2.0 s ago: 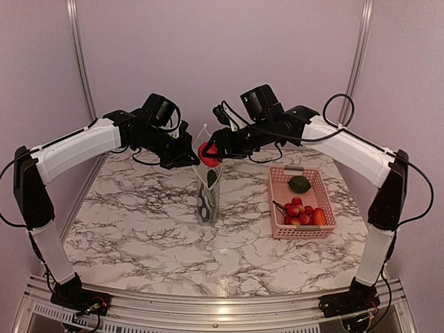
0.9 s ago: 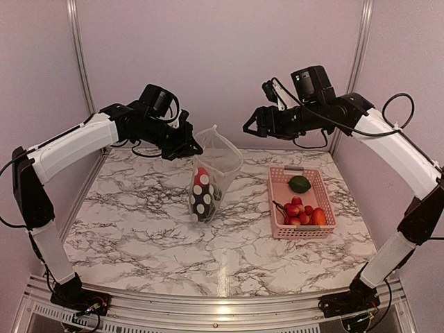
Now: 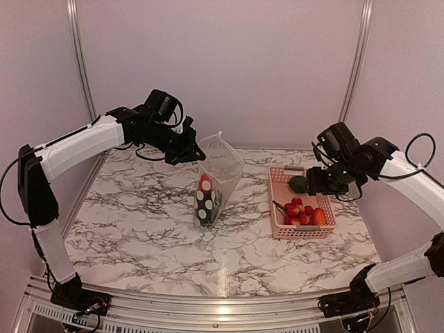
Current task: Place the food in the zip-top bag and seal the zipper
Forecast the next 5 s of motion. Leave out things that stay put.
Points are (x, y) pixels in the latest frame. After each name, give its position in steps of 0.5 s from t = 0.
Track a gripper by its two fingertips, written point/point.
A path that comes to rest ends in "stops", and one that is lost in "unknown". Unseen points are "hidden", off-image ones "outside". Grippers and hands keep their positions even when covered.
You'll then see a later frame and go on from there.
clear polka-dot zip-top bag: (216, 178) (216, 178) (215, 178) (214, 179) (210, 181) stops
red apple: (206, 183) (206, 185) (206, 185) (203, 186) (198, 187) stops
green avocado: (299, 185) (299, 185) (299, 185) (299, 185) (299, 185) (295, 185) (291, 186) (290, 184) (284, 170) (253, 149) (224, 142)
green cucumber: (214, 203) (214, 204) (213, 204) (210, 205) (203, 208) stops
dark purple eggplant: (205, 207) (204, 208) (203, 209) (201, 209) (194, 210) stops
robot's left gripper: (204, 158)/(204, 158) (204, 159)/(204, 159) (204, 160)/(204, 160) (202, 160)/(202, 160) (197, 160)/(197, 160) (195, 161)/(195, 161) (195, 161)/(195, 161) (195, 163)/(195, 163) stops
robot's right gripper: (305, 188)/(323, 188) (315, 202)/(332, 203) (295, 181)/(316, 180) (290, 171)/(311, 170) (287, 178)/(307, 177) (286, 181)/(306, 181) (283, 189)/(301, 189) (283, 186)/(297, 187) (282, 170)/(296, 171) (247, 140)/(262, 140) (211, 147)/(224, 147)

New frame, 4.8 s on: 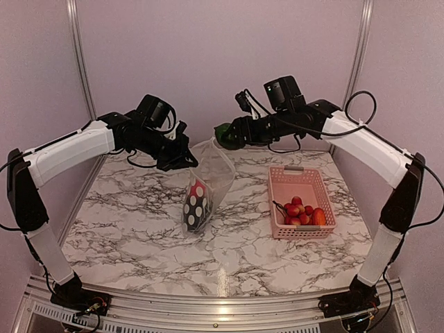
green avocado: (228, 137) (213, 155) (213, 172) (212, 188) (210, 203) stops
bunch of red lychees: (296, 212) (296, 212) (296, 212) (296, 212) (296, 212) (296, 212) (296, 212) (296, 212) (294, 210) (291, 205) (276, 169)
robot's right gripper: (222, 139)/(236, 140) (207, 157)/(220, 157) (206, 167)/(222, 167) (206, 148)/(223, 147) (252, 149)/(268, 149) (283, 191)/(297, 188) (280, 206)/(292, 200) (276, 207)/(287, 199) (277, 204)/(281, 201) (283, 187)/(284, 186) (285, 147)/(286, 147)

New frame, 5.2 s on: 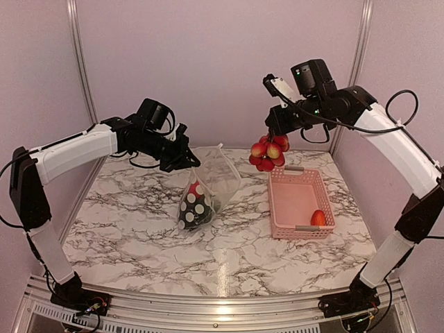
clear polka-dot zip-top bag: (208, 188) (208, 188) (208, 188) (209, 191) (210, 193) (210, 193) (210, 193) (212, 185) (215, 179) stops
red apple: (196, 191) (196, 191) (196, 191) (197, 192) (197, 193) (196, 193) (196, 193) (200, 191) (205, 190) stops
green avocado: (210, 205) (210, 205) (210, 205) (211, 205) (212, 207) (212, 208) (212, 208) (216, 205) (226, 200) stops
bunch of red lychees: (268, 152) (241, 148) (224, 161) (223, 172) (220, 184) (219, 191) (219, 191) (218, 187) stops
green cucumber: (200, 215) (200, 215) (200, 215) (200, 215) (199, 216) (198, 216) (198, 216) (204, 216) (216, 212) stops
dark purple eggplant: (192, 212) (192, 212) (192, 212) (192, 212) (191, 212) (190, 212) (190, 212) (196, 213) (207, 209) stops
robot's right gripper: (268, 123)/(268, 122) (236, 110)/(236, 110) (224, 131)/(225, 131) (221, 144)/(221, 144) (215, 152)/(222, 151) (226, 146)/(239, 144) (242, 178)/(254, 175) (247, 182)/(247, 182) (235, 160)/(235, 160) (232, 163)/(236, 163) (244, 144)/(256, 145)

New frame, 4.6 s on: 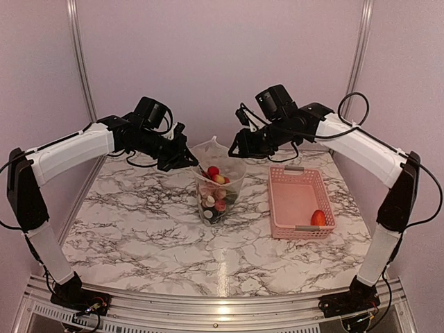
red-orange mango: (318, 219) (318, 219) (318, 219) (318, 219) (318, 219) (316, 219) (312, 219) (310, 217) (302, 212) (287, 180) (247, 143)
robot's right gripper: (229, 154)/(239, 155) (258, 142)/(270, 144) (285, 169)/(299, 169) (308, 215)/(324, 215) (308, 219)/(325, 220) (309, 219)/(326, 219) (304, 220)/(320, 221) (300, 217)/(318, 218) (295, 211)/(307, 212) (280, 180)/(290, 182) (238, 132)/(247, 134)

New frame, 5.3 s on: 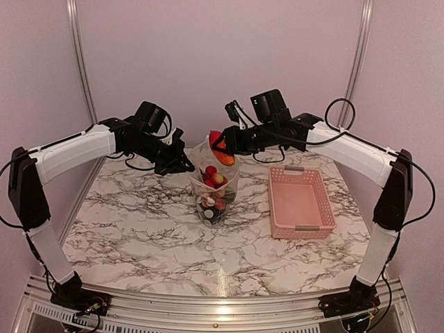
clear polka-dot zip-top bag: (214, 178) (212, 178) (211, 179) (213, 180) (209, 184) (208, 186) (212, 187) (212, 187) (211, 190) (212, 195) (216, 214)
red apple: (205, 191) (203, 191) (202, 191) (202, 191) (198, 190) (197, 189) (202, 191) (202, 191) (202, 191) (199, 192) (193, 212)
green avocado: (225, 196) (225, 196) (224, 196) (224, 197) (220, 203) (220, 206) (223, 205) (223, 205) (223, 205) (224, 205) (227, 207)
bunch of red lychees: (215, 187) (213, 187) (212, 187) (212, 188) (208, 192) (206, 192) (210, 190) (210, 190) (210, 190) (211, 191) (217, 211)
red-orange mango: (221, 148) (215, 165) (211, 178) (212, 179) (209, 189) (210, 194) (218, 189) (218, 189) (218, 189) (224, 190) (236, 205)
green cucumber: (219, 212) (218, 212) (217, 212) (215, 214) (210, 219) (210, 220) (214, 219) (214, 219) (214, 219) (214, 219) hidden
dark purple eggplant: (210, 209) (209, 209) (208, 209) (206, 210) (202, 215) (201, 217) (201, 216) (201, 216) (201, 216) (203, 218) (210, 240)
robot's left gripper: (193, 169)/(193, 169) (192, 166)/(192, 166) (192, 165)/(192, 165) (194, 163)/(194, 163) (185, 153)/(191, 150) (163, 142)/(173, 143) (176, 157)/(184, 159) (153, 152)/(170, 147) (134, 156)/(155, 145) (144, 159)/(161, 152) (160, 164)/(172, 165)
robot's right gripper: (214, 147)/(223, 148) (207, 147)/(221, 148) (214, 148)/(229, 147) (212, 154)/(222, 153) (205, 161)/(205, 161) (204, 142)/(205, 141) (207, 149)/(212, 147) (192, 145)/(202, 145) (185, 168)/(196, 168) (187, 165)/(187, 165) (207, 170)/(207, 170)

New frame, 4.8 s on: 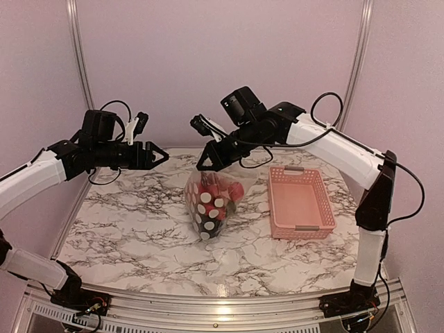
clear polka-dot zip-top bag: (214, 198) (219, 238) (222, 240) (223, 241) (224, 241) (224, 241) (222, 237) (213, 219) (204, 206) stops
red apple: (196, 194) (189, 243) (193, 245) (194, 242) (194, 241) (194, 240) (190, 237) (182, 225) (173, 215) stops
bunch of red lychees: (213, 194) (223, 238) (224, 237) (225, 237) (226, 237) (226, 236) (222, 232) (211, 213) (200, 202) (204, 204) (204, 203)
red-orange mango: (232, 192) (243, 227) (243, 226) (244, 228) (245, 229) (245, 229) (245, 224) (236, 208) (227, 196) stops
dark purple eggplant: (206, 223) (216, 269) (219, 267) (219, 268) (219, 268) (218, 268) (215, 264) (207, 245) (199, 232) stops
robot's left gripper: (154, 158)/(168, 157) (181, 176)/(189, 176) (196, 190)/(201, 187) (211, 205)/(215, 202) (219, 197)/(221, 189) (228, 207)/(230, 203) (223, 196)/(223, 196) (211, 172)/(212, 172) (201, 166)/(202, 166) (195, 169)/(198, 170) (183, 170)/(189, 170)
robot's right gripper: (198, 168)/(198, 168) (218, 198)/(218, 198) (235, 207)/(235, 207) (237, 206)/(237, 206) (237, 206)/(237, 206) (237, 206)/(237, 206) (245, 208)/(245, 208) (240, 181)/(248, 178) (207, 182)/(217, 176) (201, 173)/(201, 173) (198, 175)/(198, 175)

